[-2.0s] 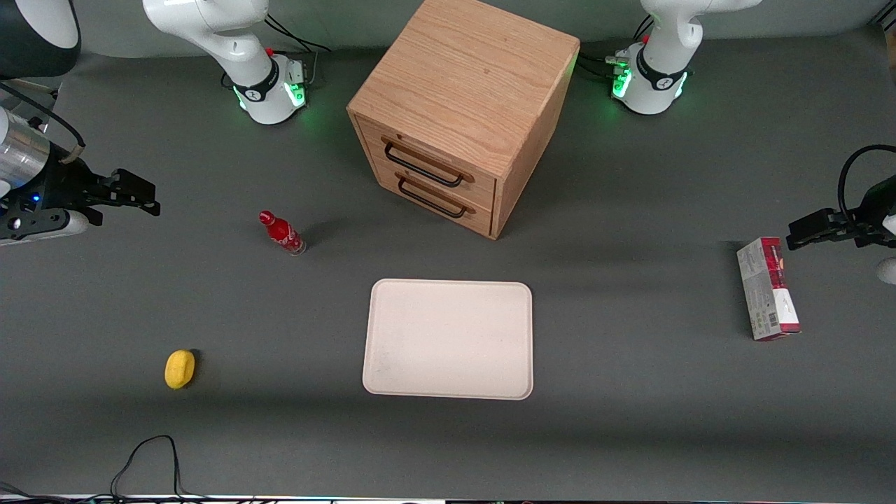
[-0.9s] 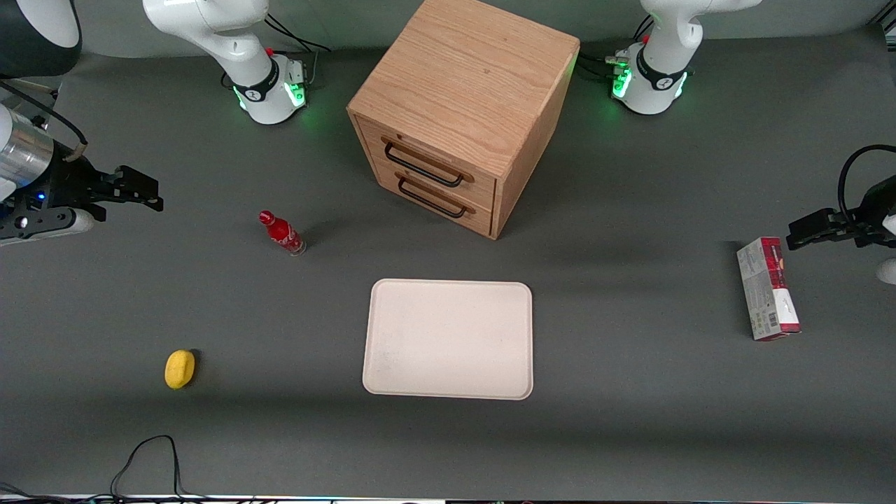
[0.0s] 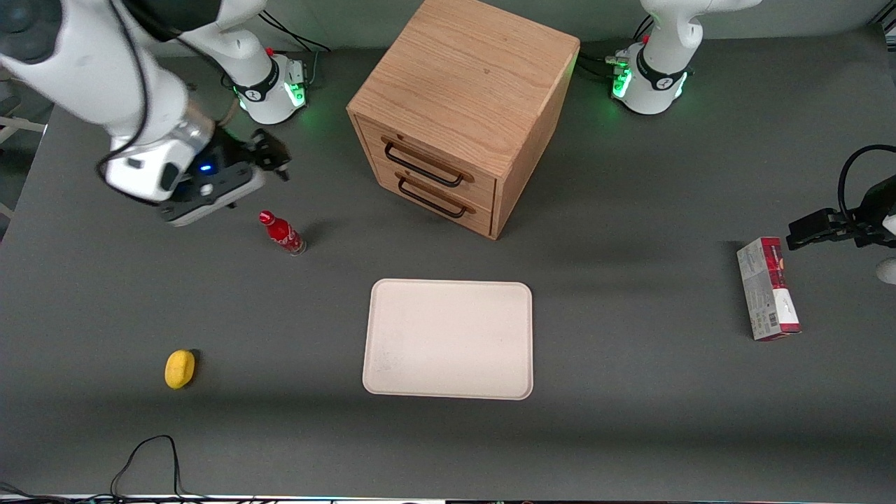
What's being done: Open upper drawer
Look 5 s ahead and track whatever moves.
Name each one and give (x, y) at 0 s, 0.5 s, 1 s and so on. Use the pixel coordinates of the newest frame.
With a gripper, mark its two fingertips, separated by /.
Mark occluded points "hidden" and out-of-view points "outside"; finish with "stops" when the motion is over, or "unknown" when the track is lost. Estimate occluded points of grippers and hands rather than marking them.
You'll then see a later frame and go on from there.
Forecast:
wooden upper drawer: (458, 112) (458, 112) (458, 112) (458, 112) (458, 112) (458, 112) (456, 115) (454, 118) (447, 128) (440, 141) (432, 153)
gripper: (231, 202)/(281, 178) (340, 167)/(385, 138) (391, 183)/(419, 141) (408, 202)/(422, 157) (404, 211)/(417, 169) (405, 208)/(417, 166) (408, 211)/(421, 170) (411, 219)/(424, 179) (402, 233)/(417, 193) (393, 243)/(409, 203) (384, 253)/(402, 214)

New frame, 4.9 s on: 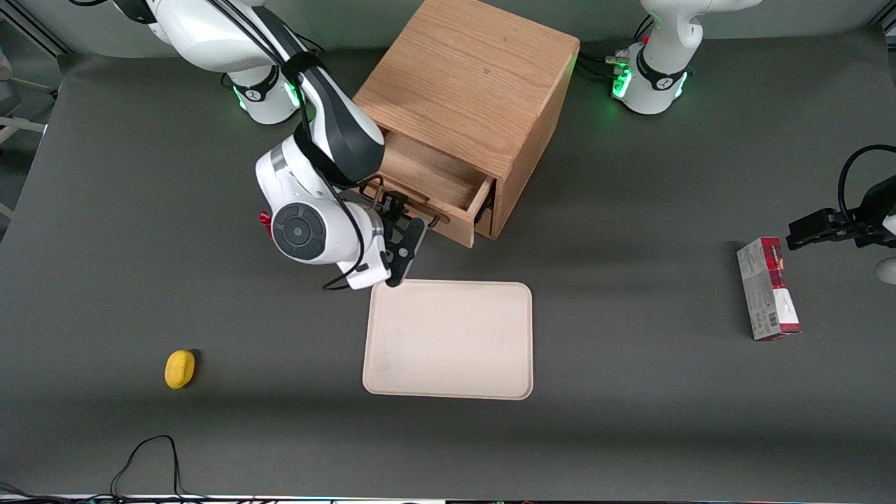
wooden upper drawer: (434, 150) (424, 165) (416, 178) (407, 192) (399, 204) (397, 208) (395, 211) stops
gripper: (386, 251)/(403, 212) (374, 267)/(393, 228) (362, 287)/(383, 249) (354, 298)/(376, 260) (343, 310)/(366, 273) (341, 314)/(364, 277) (338, 318)/(361, 281) (327, 324)/(351, 287) (326, 324)/(350, 287) (318, 326)/(343, 286) (277, 308)/(305, 264)

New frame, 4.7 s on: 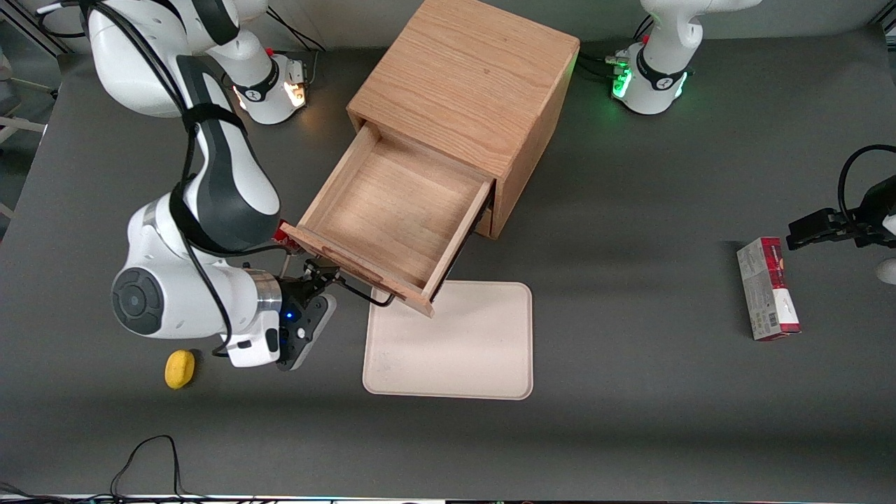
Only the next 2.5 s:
gripper: (315, 321)/(340, 281) (228, 299)/(261, 257) (154, 254)/(202, 234) (124, 211)/(172, 199) (99, 212)/(149, 202) (111, 212)/(161, 201)

